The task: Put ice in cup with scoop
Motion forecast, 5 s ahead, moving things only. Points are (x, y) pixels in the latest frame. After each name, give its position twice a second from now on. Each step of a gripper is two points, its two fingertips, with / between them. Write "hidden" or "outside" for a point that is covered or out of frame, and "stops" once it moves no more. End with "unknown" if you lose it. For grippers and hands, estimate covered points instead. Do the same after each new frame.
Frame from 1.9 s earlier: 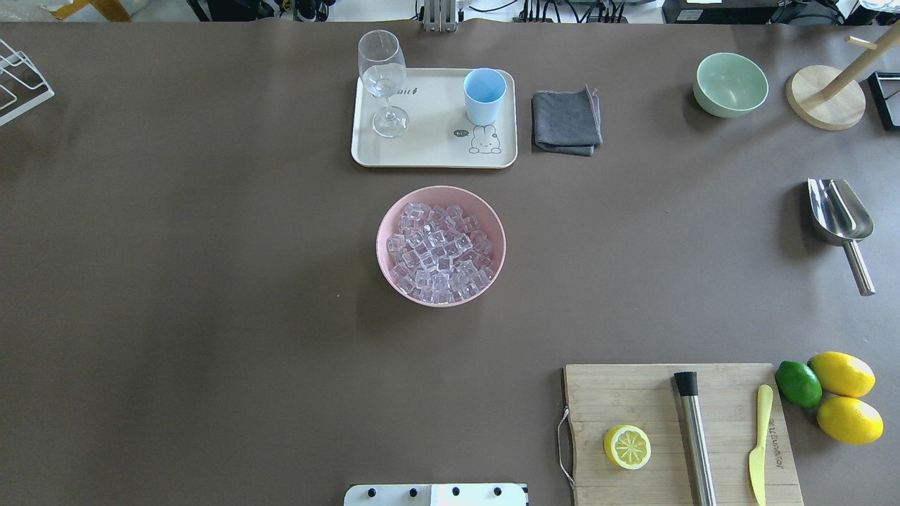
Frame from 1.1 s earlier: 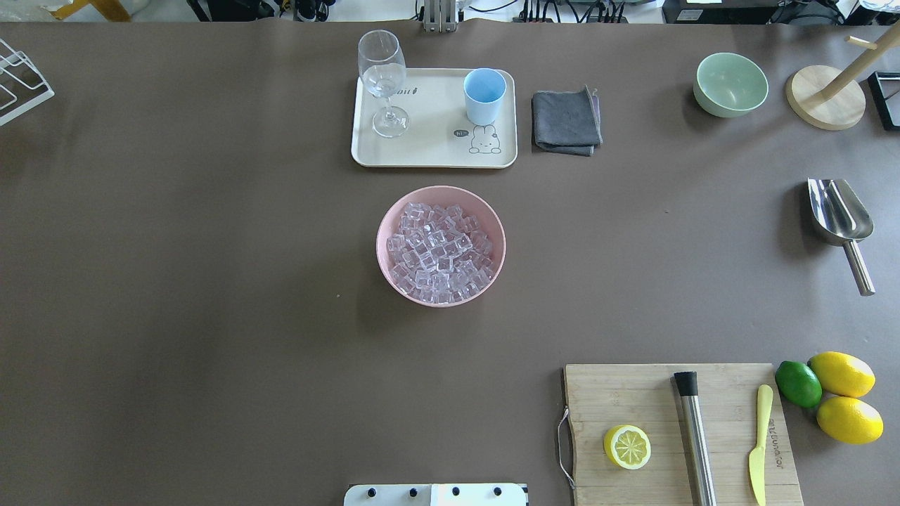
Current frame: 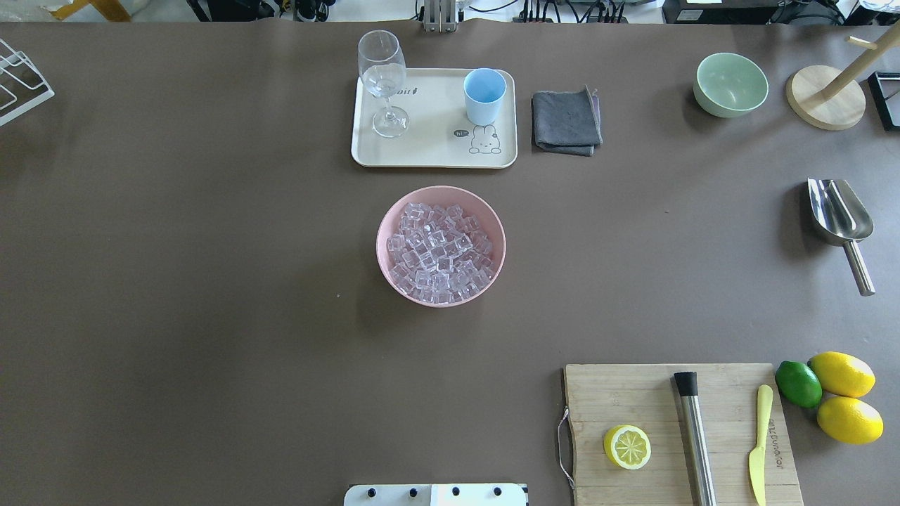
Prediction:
metal scoop: (841, 225) (841, 225) (841, 225) (841, 225) (841, 225) (846, 226) (847, 221) (835, 208) (811, 197) (773, 189) (736, 181)
robot's left gripper: outside outside outside outside/(10, 209) (105, 202)/(111, 250) (176, 221)/(174, 271) (228, 230)/(222, 280) (279, 229)/(270, 280) (324, 228)/(315, 277) (355, 217)/(345, 264) (363, 218)/(353, 265)
robot's right gripper: outside outside (869, 241)/outside (843, 259)/(896, 267) (829, 270)/(875, 277) (835, 276)/(865, 280) (842, 279)/(854, 281) (835, 273)/(847, 273) (848, 250)/(859, 246) (853, 252)/(862, 243) (837, 216)/(842, 203)

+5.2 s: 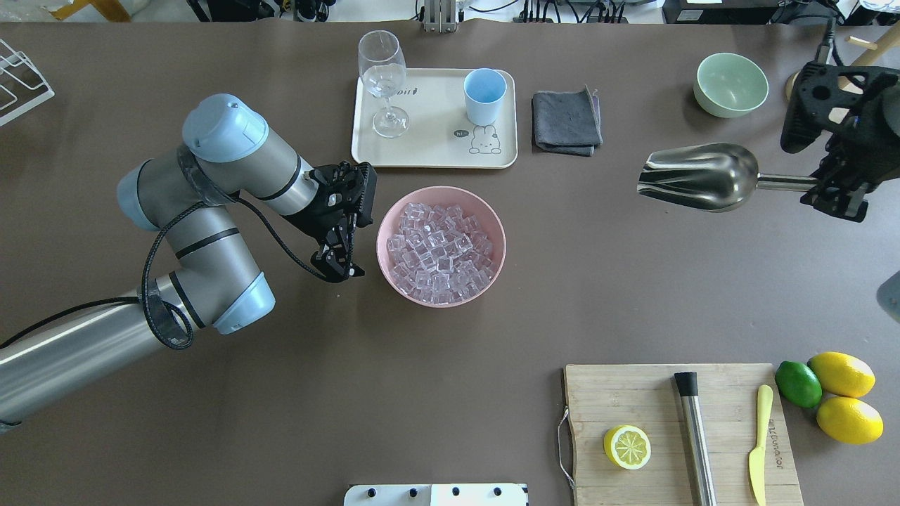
metal scoop: (719, 177) (644, 191) (582, 186) (537, 193) (525, 212) (513, 227) (499, 232) (485, 238) (479, 239) (472, 241) (468, 241)
clump of clear ice cubes: (450, 245) (450, 245) (450, 245) (450, 245) hidden hidden hidden hidden hidden hidden (428, 241)
clear ice cube: (413, 214) (413, 214) (413, 214) (413, 214) hidden hidden hidden hidden hidden hidden (399, 197)
clear ice cube: (405, 228) (405, 228) (405, 228) (405, 228) hidden hidden hidden hidden hidden hidden (391, 211)
robot's left gripper: (368, 226)/(359, 273) (374, 234)/(366, 282) (374, 236)/(367, 283) (367, 240)/(359, 288) (365, 264)/(359, 314) (364, 266)/(359, 316) (371, 256)/(367, 305) (381, 249)/(378, 297) stops
robot's right gripper: (808, 202)/(811, 187) (731, 204)/(732, 189) (642, 179)/(643, 163) (598, 186)/(597, 170) (586, 204)/(585, 190) (573, 220)/(571, 206) (563, 223)/(561, 209) (542, 219)/(541, 205) (536, 220)/(536, 206) (549, 230)/(549, 216) (533, 235)/(533, 222)

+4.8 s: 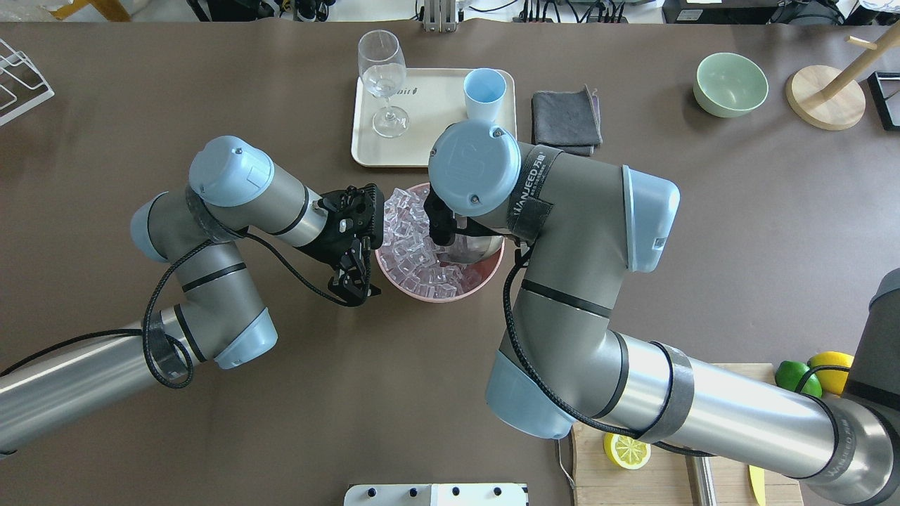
metal scoop: (468, 242) (468, 240) (468, 238) (466, 236) (465, 235) (462, 238) (465, 233) (471, 223) (475, 214) (479, 191) (517, 141)
clump of clear ice cubes: (429, 242) (427, 241) (427, 240) (428, 238) (429, 237) (430, 236) (434, 229) (440, 218) (444, 208) (449, 180) (485, 127)
clear ice cube: (392, 212) (389, 209) (388, 208) (387, 207) (386, 206) (381, 203) stops
clear ice cube: (390, 236) (386, 235) (385, 234) (384, 234) (384, 233) hidden hidden hidden hidden hidden (366, 229)
robot's right gripper: (537, 234)/(536, 221) (533, 241)/(533, 228) (527, 251)/(528, 237) (525, 252)/(526, 239) (526, 250)/(528, 237) (520, 257)/(522, 244) (526, 251)/(528, 239) (532, 248)/(535, 236) (533, 245)/(537, 234) (538, 228)/(543, 217) (565, 183)/(571, 173)

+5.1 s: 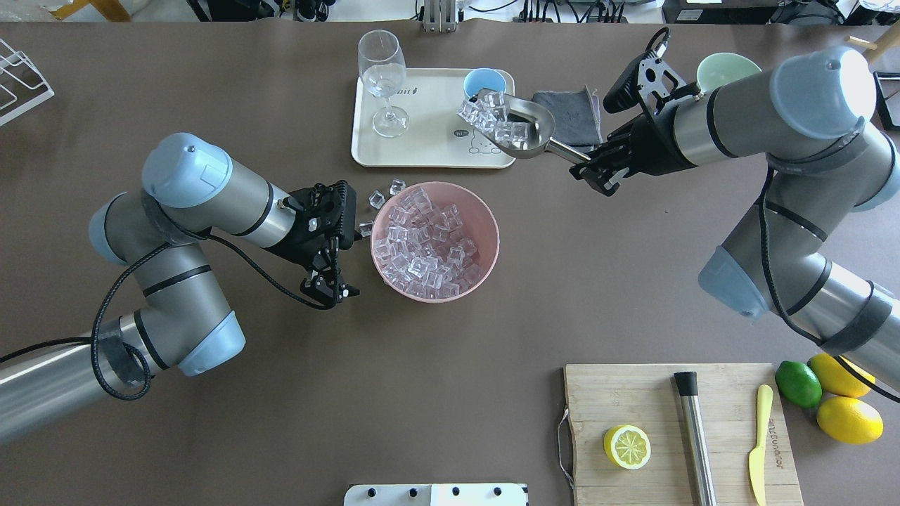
metal scoop: (525, 131) (549, 96) (550, 90) (544, 96) (543, 98) (586, 95) (682, 89) (778, 128) (851, 172) (862, 199) (851, 210)
clump of clear ice cubes: (492, 117) (518, 82) (521, 79) (510, 89) (490, 94) stops
robot's left gripper: (357, 242)/(354, 292) (319, 243)/(315, 296) (270, 224)/(272, 278) (219, 207)/(236, 253) (103, 162)/(140, 192) outside outside outside outside outside outside
robot's right gripper: (571, 174)/(578, 164) (592, 134)/(600, 126) (587, 124)/(596, 117) (580, 131)/(587, 123) (581, 126)/(588, 118) (605, 105)/(613, 97) (705, 114)/(716, 109) (834, 178)/(848, 176) (889, 227)/outside (890, 241)/outside (857, 253)/(869, 254)

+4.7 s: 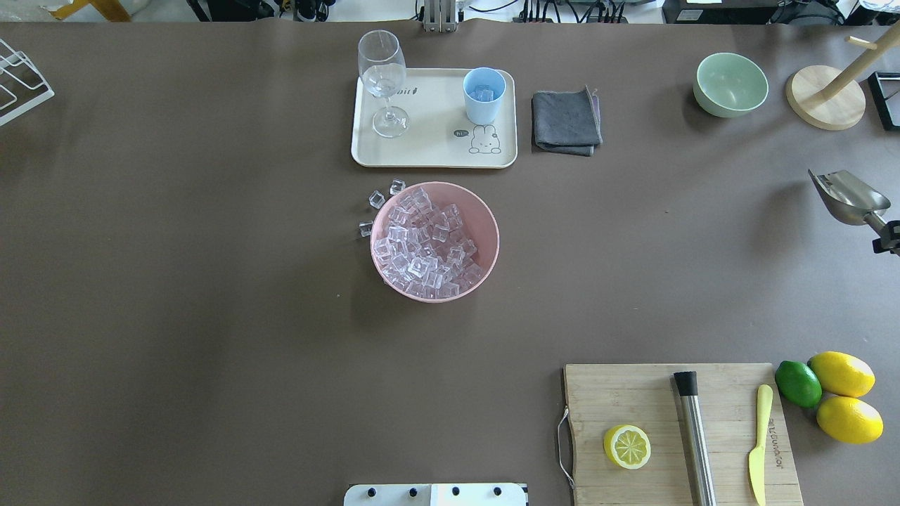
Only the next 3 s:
metal scoop: (855, 207) (848, 211) (841, 216) (834, 221) stops
robot's right gripper: (876, 247)/(889, 247) (854, 256)/(867, 257) (842, 258)/(881, 259) (853, 252)/outside outside outside outside

